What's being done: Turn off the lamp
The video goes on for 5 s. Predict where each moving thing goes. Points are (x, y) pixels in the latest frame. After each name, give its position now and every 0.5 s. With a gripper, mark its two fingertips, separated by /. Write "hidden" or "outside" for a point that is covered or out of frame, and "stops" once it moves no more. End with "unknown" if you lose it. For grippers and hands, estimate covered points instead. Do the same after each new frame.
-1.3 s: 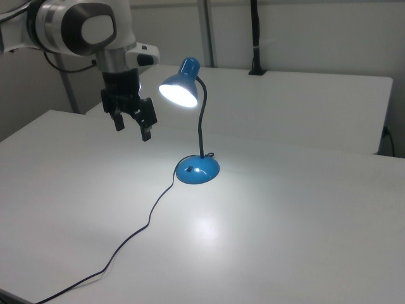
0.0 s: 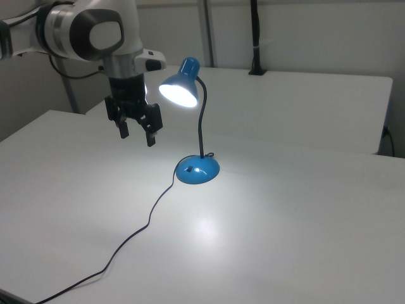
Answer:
gripper: (152, 144)/(127, 137) (148, 141)/(147, 141) (170, 142)/(170, 142) (185, 155)/(184, 155) (188, 165)/(187, 165) (184, 170)/(184, 170) (186, 167)/(186, 167) (189, 170)/(188, 170) (189, 171)/(189, 171) (176, 171)/(176, 171) (144, 158)/(128, 154)

